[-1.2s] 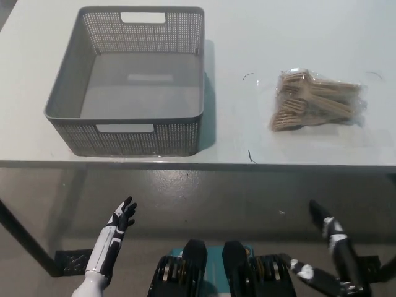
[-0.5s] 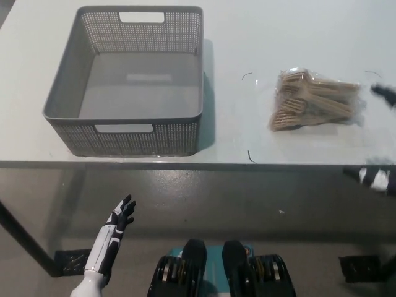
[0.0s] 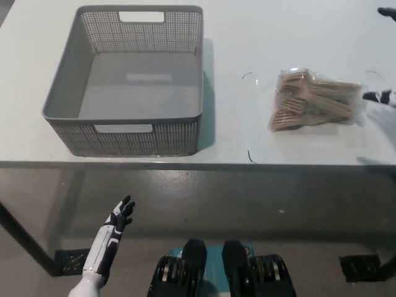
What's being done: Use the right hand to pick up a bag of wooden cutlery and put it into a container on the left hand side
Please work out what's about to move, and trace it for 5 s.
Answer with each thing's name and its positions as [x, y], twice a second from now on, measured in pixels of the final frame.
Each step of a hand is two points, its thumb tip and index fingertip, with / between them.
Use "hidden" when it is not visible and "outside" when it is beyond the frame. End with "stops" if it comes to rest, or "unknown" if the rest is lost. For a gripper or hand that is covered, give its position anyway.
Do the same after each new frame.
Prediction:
clear bag of wooden cutlery: [316, 101] [316, 101] [316, 101] [316, 101] [316, 101] [316, 101] [316, 102] [314, 108] [310, 110] [305, 104] [300, 84]
left hand: [132, 220]/[129, 196] [131, 221]/[128, 197] [131, 225]/[128, 201] [130, 229]/[128, 205] [130, 229]/[128, 206] [130, 227]/[128, 204] [130, 223]/[129, 199] [130, 221]/[127, 198] [129, 220]/[127, 196] [130, 219]/[127, 194] [134, 223]/[126, 194]
right hand: [363, 96]/[378, 10] [347, 78]/[347, 9] [323, 86]/[319, 28] [318, 93]/[315, 42] [319, 99]/[320, 52] [317, 103]/[320, 59] [311, 105]/[314, 70] [301, 120]/[314, 85] [295, 126]/[311, 90] [291, 111]/[306, 81] [288, 86]/[309, 61]

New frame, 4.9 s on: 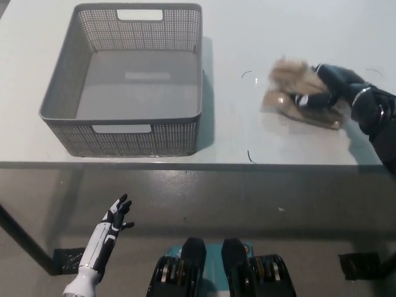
clear bag of wooden cutlery: [303, 95] [285, 17] [212, 0] [116, 31] [119, 77] [134, 94] [141, 99] stops
left hand: [134, 224]/[126, 194] [134, 220]/[126, 191] [135, 223]/[127, 192] [138, 227]/[130, 194] [141, 229]/[133, 195] [143, 233]/[136, 194] [145, 238]/[140, 195] [145, 244]/[141, 199] [143, 248]/[140, 203] [141, 247]/[137, 205] [140, 241]/[134, 201]
right hand: [291, 98]/[311, 71] [270, 11]/[294, 0] [198, 0]/[220, 0] [100, 31]/[123, 0] [108, 83]/[127, 48] [132, 95]/[142, 48] [152, 58]/[160, 23] [189, 1]/[205, 0] [240, 65]/[263, 53] [271, 226]/[301, 185] [280, 247]/[313, 201]

